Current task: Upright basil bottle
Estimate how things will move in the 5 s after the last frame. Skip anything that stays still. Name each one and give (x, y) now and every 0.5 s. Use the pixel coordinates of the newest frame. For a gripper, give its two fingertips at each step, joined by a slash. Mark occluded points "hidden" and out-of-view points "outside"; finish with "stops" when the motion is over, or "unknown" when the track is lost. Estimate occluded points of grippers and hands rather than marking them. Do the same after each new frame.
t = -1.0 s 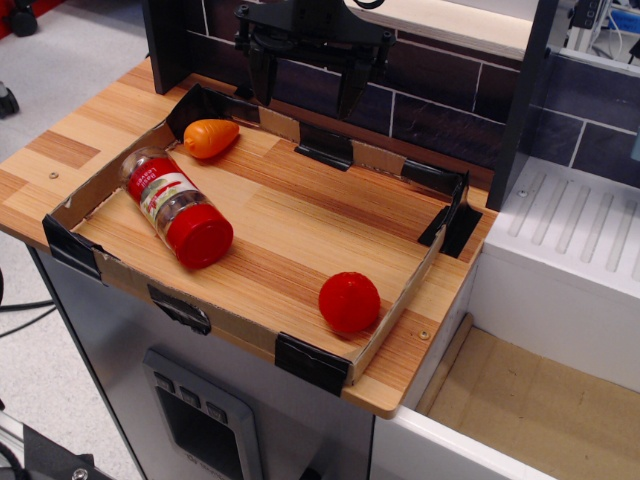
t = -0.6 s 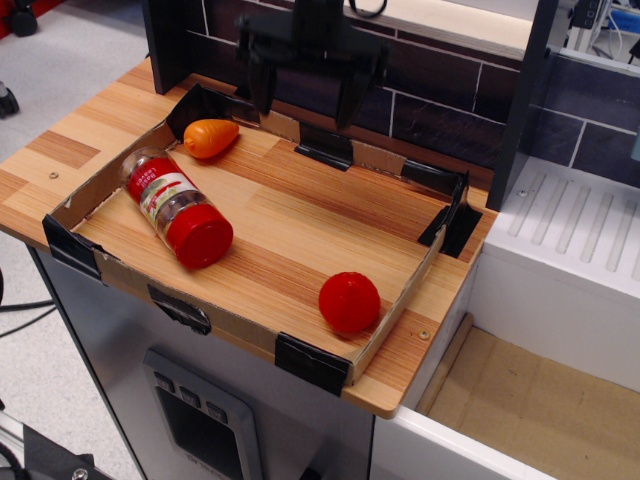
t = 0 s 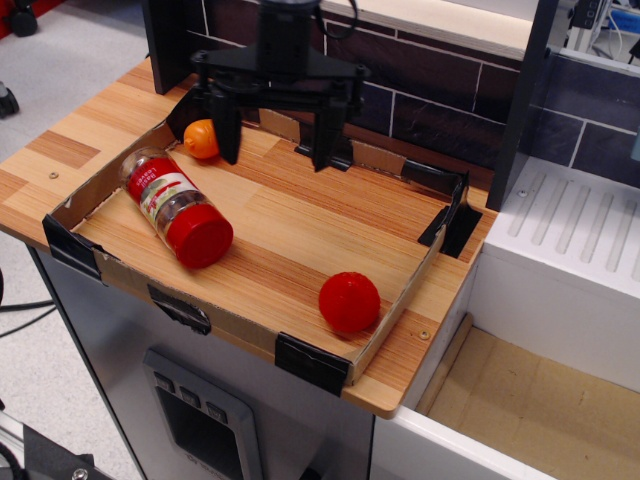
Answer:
basil bottle with red cap: (177, 207) (177, 207) (177, 207) (177, 207) (177, 207) (177, 209) (174, 216) (186, 194) (203, 186) (215, 178) (218, 194)
black robot gripper: (231, 163)/(319, 170) (197, 211)/(287, 195) (193, 224)/(274, 194) (173, 248)/(249, 219) (170, 258)/(244, 229) (172, 273)/(243, 243) (174, 281)/(242, 252) (180, 222)/(250, 192) (183, 180)/(255, 151) (185, 166)/(258, 134) (184, 160)/(257, 132)

